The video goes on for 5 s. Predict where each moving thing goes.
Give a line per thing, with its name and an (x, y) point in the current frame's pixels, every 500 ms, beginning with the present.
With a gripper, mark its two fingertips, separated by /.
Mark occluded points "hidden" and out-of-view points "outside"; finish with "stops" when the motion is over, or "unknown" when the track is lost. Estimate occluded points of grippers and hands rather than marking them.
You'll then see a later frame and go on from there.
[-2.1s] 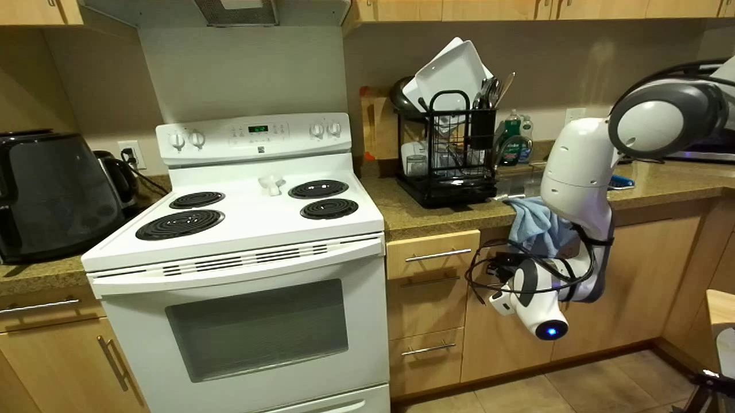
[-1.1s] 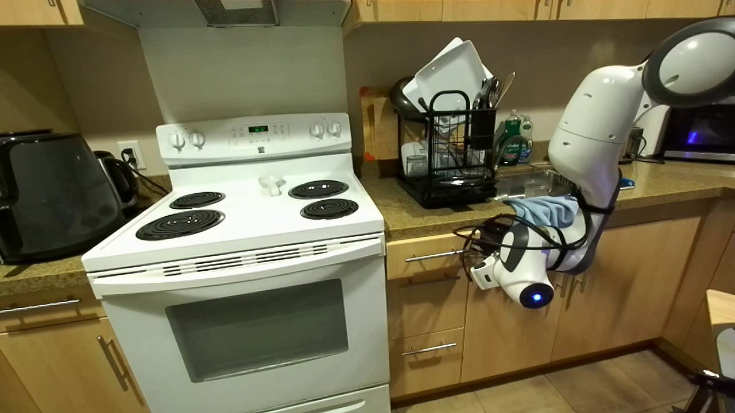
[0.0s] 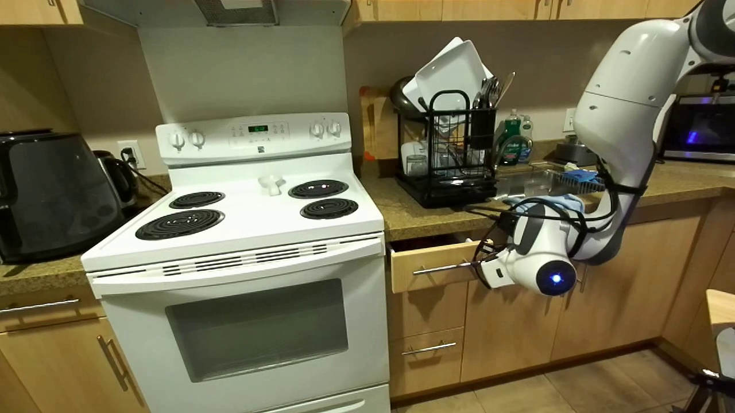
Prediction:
gripper: (493, 250)/(493, 250) (520, 265)/(520, 265) (512, 270)/(512, 270) (500, 267)/(503, 268) (500, 266)/(508, 270) (500, 266)/(508, 270) (500, 266)/(508, 270) (500, 266)/(508, 270) (500, 266)/(508, 270) (500, 266)/(508, 270) (501, 268)/(522, 276)

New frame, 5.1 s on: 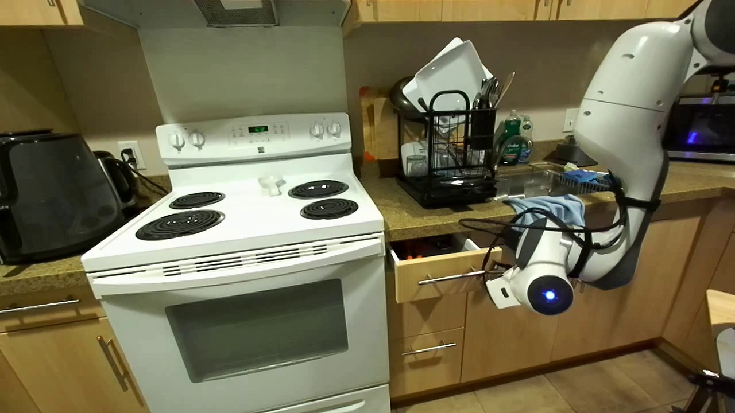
wooden drawer with metal handle: (446, 267) (447, 268) (449, 270) (452, 274) (459, 283) stops
gripper: (502, 267)/(527, 277) (504, 264)/(532, 273) (511, 265)/(523, 267) (529, 297)/(530, 297) (555, 351)/(556, 351) (533, 334)/(534, 334) (521, 328)/(523, 328) (519, 323)/(520, 322) (518, 321)/(520, 321) (517, 307)/(519, 307) (516, 298)/(517, 298)

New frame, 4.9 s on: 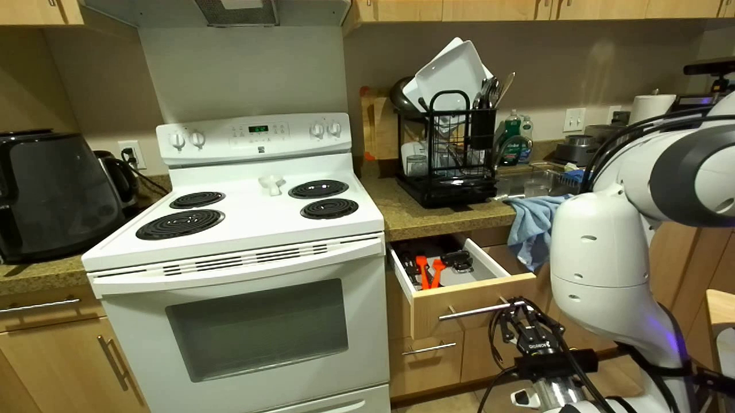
wooden drawer with metal handle: (461, 285) (461, 284) (461, 283) (460, 282) (456, 279) (452, 275) stops
gripper: (516, 298)/(518, 298) (516, 301)/(517, 301) (515, 302)/(517, 301) (516, 298)/(518, 298) (510, 291)/(511, 290) (502, 284)/(503, 283) (501, 284)/(503, 283) (500, 282)/(501, 281) (492, 282)/(503, 281) (492, 282)/(503, 281) (491, 284)/(513, 282)

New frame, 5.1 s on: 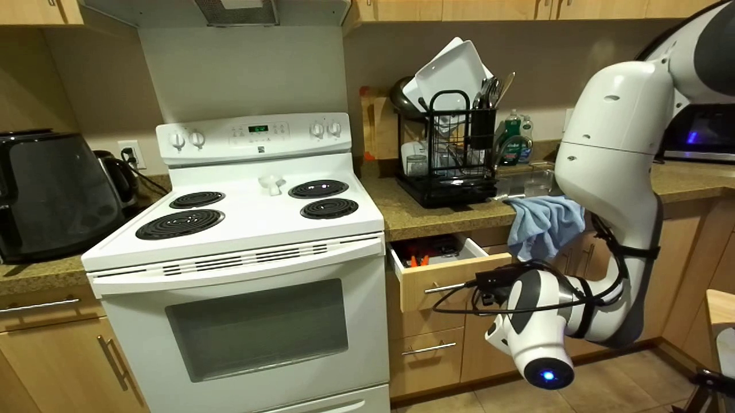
wooden drawer with metal handle: (449, 271) (447, 268) (443, 266) (443, 266) (444, 267) (446, 268) (444, 267) (441, 262) (439, 261) (437, 259) (434, 256)
gripper: (491, 280)/(517, 277) (503, 269)/(518, 266) (505, 236)/(505, 236) (504, 224)/(504, 224) (507, 243)/(508, 243) (488, 258)/(489, 258) (480, 259)/(480, 259) (484, 245)/(484, 245) (482, 244)/(482, 244) (479, 242)/(479, 242) (472, 236)/(473, 236)

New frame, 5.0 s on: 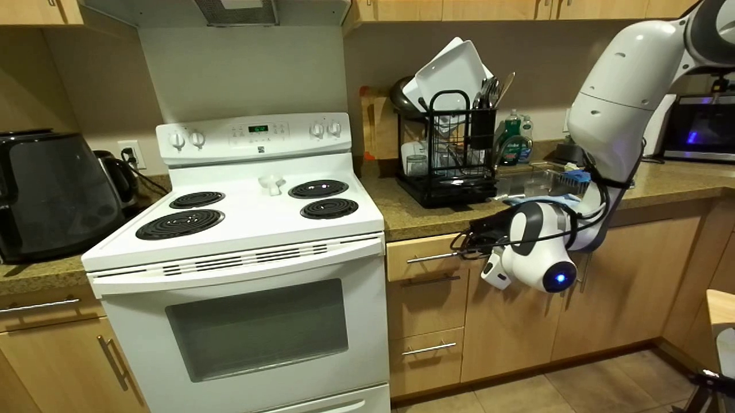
gripper: (472, 236)/(473, 236) (471, 235)/(471, 235) (470, 235)/(470, 235) (470, 235)/(470, 235) (468, 236)/(473, 237) (468, 236)/(475, 237) (459, 239)/(473, 242) (448, 239)/(471, 243) (447, 240)/(463, 244) (458, 238)/(462, 239) (468, 240)/(471, 240)

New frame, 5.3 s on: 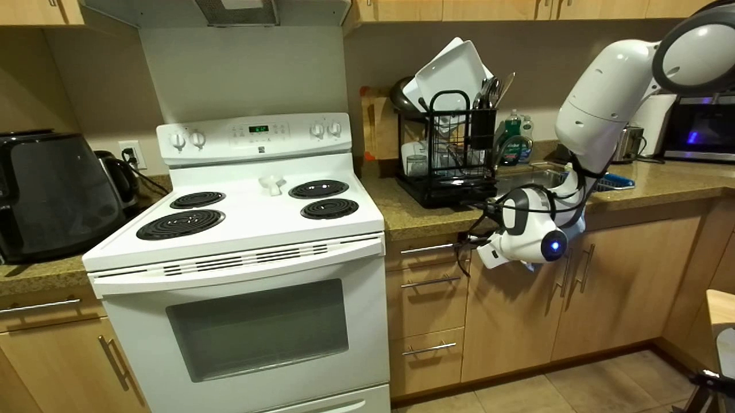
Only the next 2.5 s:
gripper: (468, 240)/(471, 240) (468, 248)/(480, 251) (469, 266)/(493, 272) stops

